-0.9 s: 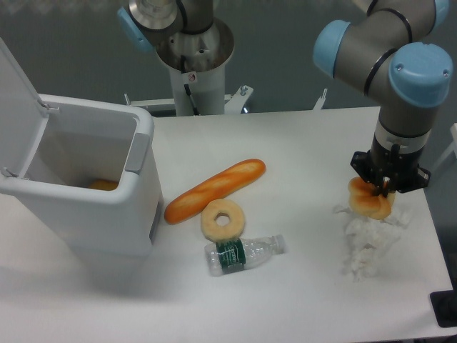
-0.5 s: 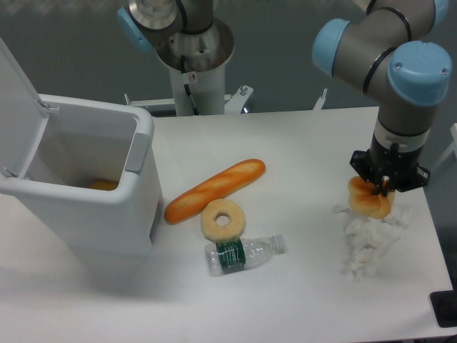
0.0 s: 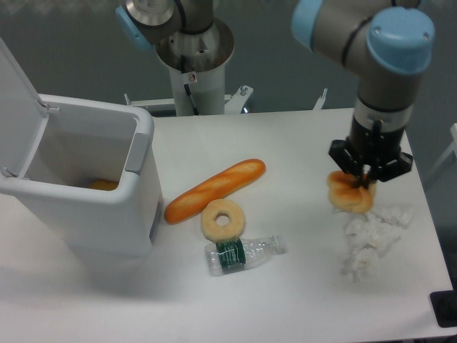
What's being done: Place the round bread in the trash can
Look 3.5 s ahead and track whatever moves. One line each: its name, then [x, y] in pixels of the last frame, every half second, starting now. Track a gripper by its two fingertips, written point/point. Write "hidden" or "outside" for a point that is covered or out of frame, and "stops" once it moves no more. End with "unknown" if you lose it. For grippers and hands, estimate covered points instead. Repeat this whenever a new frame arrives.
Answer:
round knotted bread roll: [351, 191] [281, 177] [179, 161] [105, 148] hidden hidden hidden [112, 190]
gripper: [359, 197]/[359, 197] [290, 185]/[290, 185] [184, 170]/[184, 170] [99, 157]/[96, 155] [102, 157]/[54, 133] [149, 162]/[98, 143] [274, 176]/[226, 162] [354, 192]/[312, 175]

